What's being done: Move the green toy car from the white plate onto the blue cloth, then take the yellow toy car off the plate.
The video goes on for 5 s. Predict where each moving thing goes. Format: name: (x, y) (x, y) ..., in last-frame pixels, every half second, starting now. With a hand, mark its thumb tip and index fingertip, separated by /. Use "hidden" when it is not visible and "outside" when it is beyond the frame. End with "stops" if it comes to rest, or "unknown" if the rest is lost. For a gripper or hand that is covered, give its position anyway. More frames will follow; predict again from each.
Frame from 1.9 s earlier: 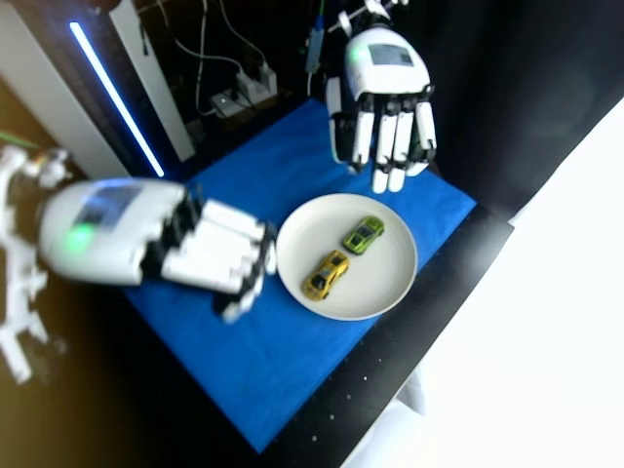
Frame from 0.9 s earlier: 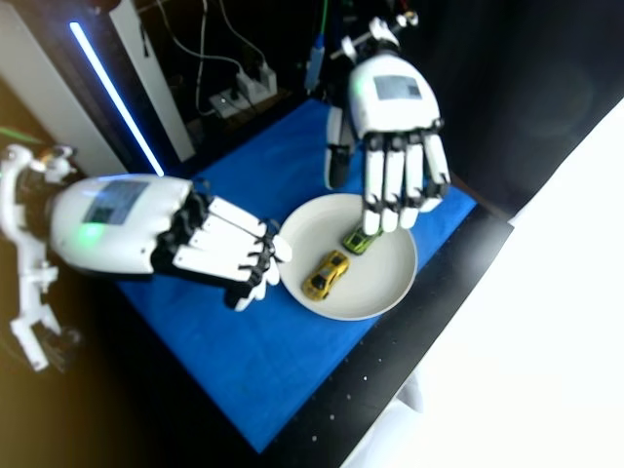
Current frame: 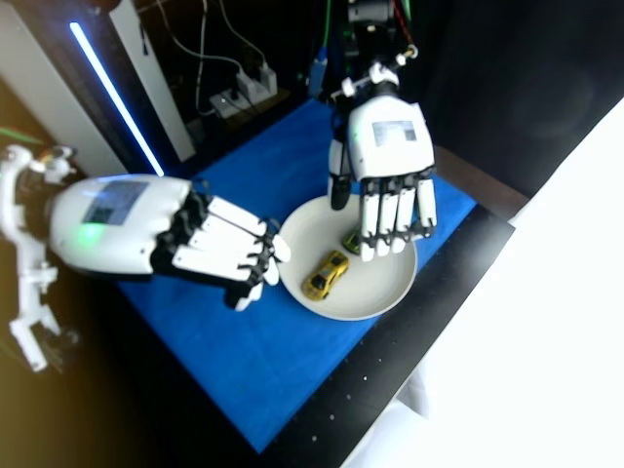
right robot hand: (337, 207)/(367, 258) (341, 211)/(371, 261) (344, 215)/(373, 262) (347, 219)/(372, 263) (353, 223)/(367, 258) (355, 223)/(374, 251) (355, 222)/(371, 249) (357, 208)/(370, 228) (353, 201)/(371, 233) (344, 209)/(369, 254) (345, 217)/(368, 261)

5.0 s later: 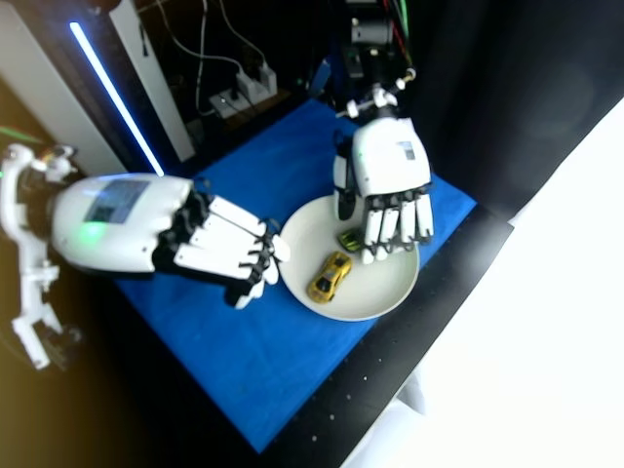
green toy car: (363, 236) (362, 233) (354, 210) (347, 188) (336, 166) (310, 148) (300, 150) (287, 166) stops
left robot hand: (234, 241)/(287, 258) (234, 241)/(287, 257) (233, 241)/(285, 258) (233, 241)/(282, 258) (232, 241)/(281, 259) (230, 243)/(280, 261) (227, 246)/(277, 265) (227, 246)/(277, 265) (236, 252)/(287, 270) (285, 248)/(336, 259) (305, 254)/(348, 265)
right robot hand: (345, 217)/(368, 261) (354, 224)/(369, 253) (346, 203)/(358, 228) (337, 181)/(347, 203) (325, 160)/(332, 179) (297, 142)/(300, 157) (280, 138)/(296, 160) (254, 119)/(308, 171) (302, 127)/(343, 154) (310, 130)/(345, 153) (316, 130)/(340, 144)

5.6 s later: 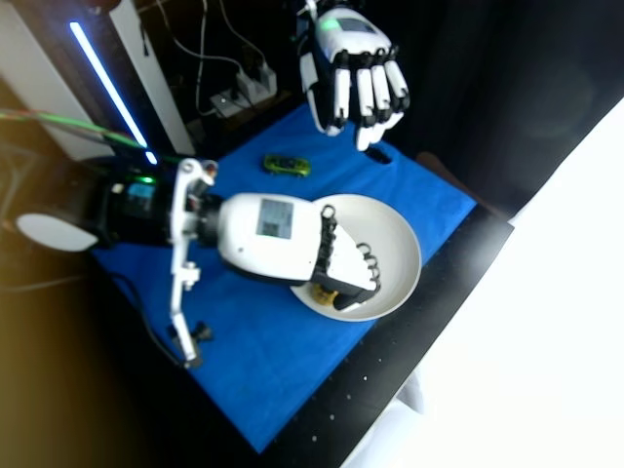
left robot hand: (330, 261)/(363, 271) (333, 264)/(365, 273) (336, 267)/(367, 274) (337, 266)/(366, 273) (336, 267)/(363, 275) (334, 270)/(359, 278) (333, 272)/(355, 280) (326, 270)/(348, 278) (298, 261)/(322, 270) (240, 235)/(263, 243) (201, 232)/(221, 239)

